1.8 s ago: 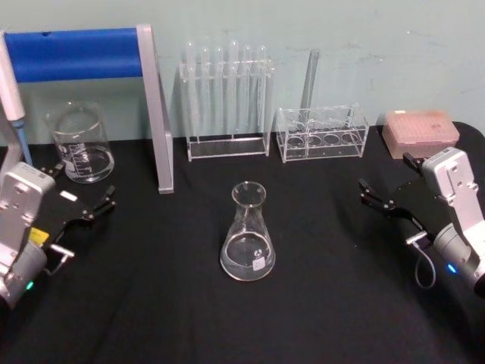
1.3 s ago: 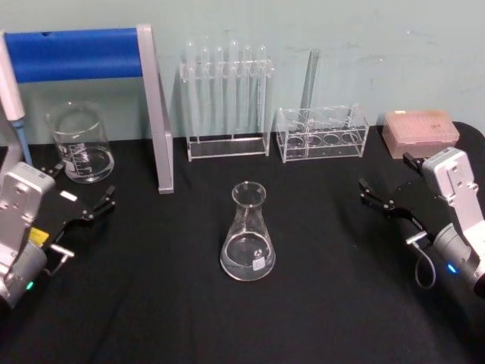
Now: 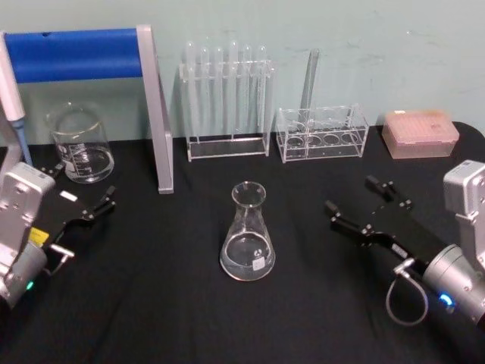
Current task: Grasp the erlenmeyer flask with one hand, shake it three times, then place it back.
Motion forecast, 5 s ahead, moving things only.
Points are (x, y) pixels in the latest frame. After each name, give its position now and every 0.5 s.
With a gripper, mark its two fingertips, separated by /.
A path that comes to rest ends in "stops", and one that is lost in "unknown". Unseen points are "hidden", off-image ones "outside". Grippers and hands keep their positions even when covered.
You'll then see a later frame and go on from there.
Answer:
glass erlenmeyer flask: (248, 235) (248, 235) (248, 235) (248, 235) (248, 235) (248, 235) (248, 235) (248, 235) (249, 231) (253, 211) (257, 193)
robot's right gripper: (332, 203)/(371, 179) (294, 229)/(330, 200) (266, 234)/(299, 201) (244, 225)/(277, 191) (232, 215)/(264, 181) (224, 215)/(256, 181) (225, 214)/(255, 181) (231, 207)/(249, 187) (233, 204)/(248, 189) (241, 179)/(256, 163) (246, 158)/(263, 142)

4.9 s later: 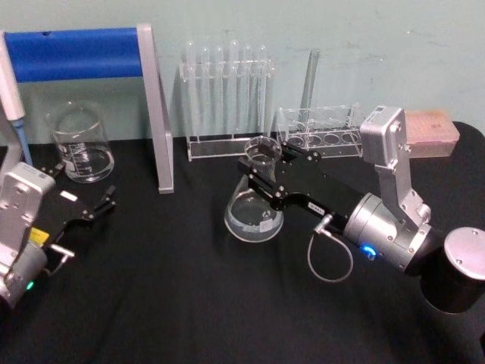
glass erlenmeyer flask: (257, 193) (258, 191) (215, 211) (180, 233) (209, 215) (255, 186) (301, 157) (312, 153) (260, 168) (203, 203) (180, 226)
robot's right gripper: (245, 159)/(261, 144) (245, 157)/(263, 142) (202, 175)/(220, 158) (158, 201)/(175, 180) (165, 192)/(182, 173) (235, 146)/(253, 131) (292, 119)/(311, 108) (313, 115)/(334, 105) (255, 131)/(274, 118) (189, 165)/(207, 148) (154, 199)/(170, 179)

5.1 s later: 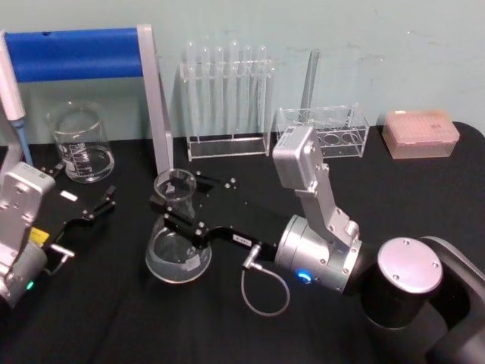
glass erlenmeyer flask: (177, 230) (239, 186) (308, 146) (279, 160) (250, 174) (211, 202) (189, 222) (210, 205) (255, 173) (298, 155) (303, 156)
robot's right gripper: (156, 197)/(173, 177) (224, 149)/(242, 134) (297, 110)/(316, 100) (319, 104)/(339, 95) (254, 128)/(273, 115) (188, 171)/(205, 154) (163, 194)/(180, 174) (186, 173)/(203, 155) (242, 136)/(261, 122) (295, 117)/(315, 106) (297, 119)/(316, 109)

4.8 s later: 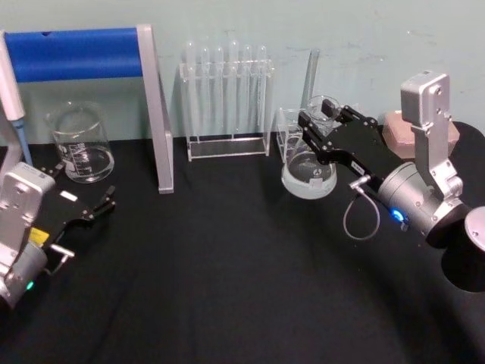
glass erlenmeyer flask: (314, 151) (286, 163) (261, 174) (255, 187) (249, 207) (247, 218) (246, 224) (246, 227) stops
robot's right gripper: (305, 115)/(325, 105) (277, 127)/(296, 115) (249, 139)/(268, 126) (241, 153)/(259, 139) (235, 174)/(252, 160) (232, 187)/(248, 173) (232, 192)/(248, 178) (231, 195)/(247, 182) (231, 196)/(247, 183) (226, 200)/(252, 179) (222, 205)/(257, 175)

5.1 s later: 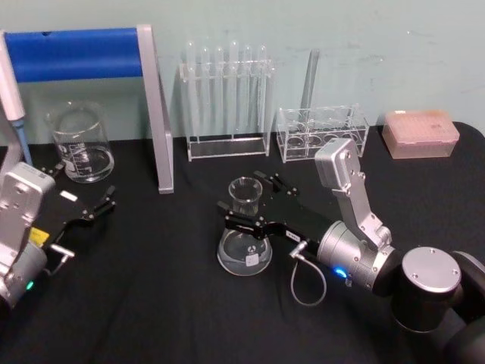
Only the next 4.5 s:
robot's right gripper: (222, 205)/(257, 175) (241, 225)/(272, 192) (286, 215)/(319, 182) (332, 158)/(376, 140) (329, 163)/(373, 143) stops

